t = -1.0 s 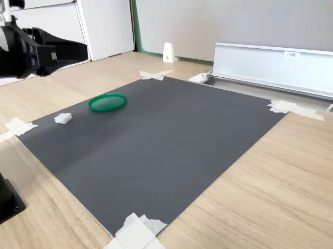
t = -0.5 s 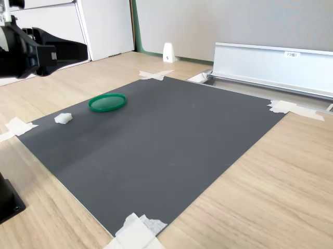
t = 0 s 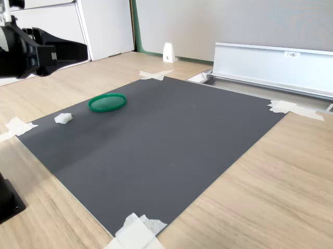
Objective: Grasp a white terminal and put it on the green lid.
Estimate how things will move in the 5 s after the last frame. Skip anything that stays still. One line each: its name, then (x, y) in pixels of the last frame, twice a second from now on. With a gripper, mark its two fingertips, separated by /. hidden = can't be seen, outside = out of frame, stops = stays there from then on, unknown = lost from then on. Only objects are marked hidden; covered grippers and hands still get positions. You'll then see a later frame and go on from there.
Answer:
black robot gripper: (87, 52)/(85, 51) (92, 43)/(89, 42) outside (29, 11)/(35, 9) (21, 52)/(37, 47) (26, 68)/(54, 56) (35, 88)/(59, 74) (45, 109)/(64, 93) (50, 117)/(67, 100) (47, 118)/(67, 102) (51, 122)/(69, 107)

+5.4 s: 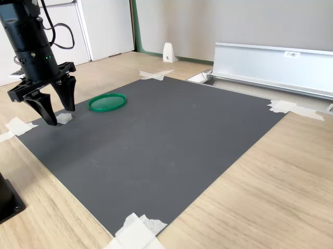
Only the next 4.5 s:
white terminal: (63, 118) (64, 118) (61, 111) (94, 73) (104, 90) (106, 90) (104, 98) stops
black robot gripper: (54, 125)/(71, 110) (57, 126)/(70, 115) (54, 116)/(67, 109) (86, 77)/(100, 72) (97, 94)/(110, 89) (98, 94)/(112, 88) (92, 80)/(109, 74) outside outside (85, 35)/(83, 34)

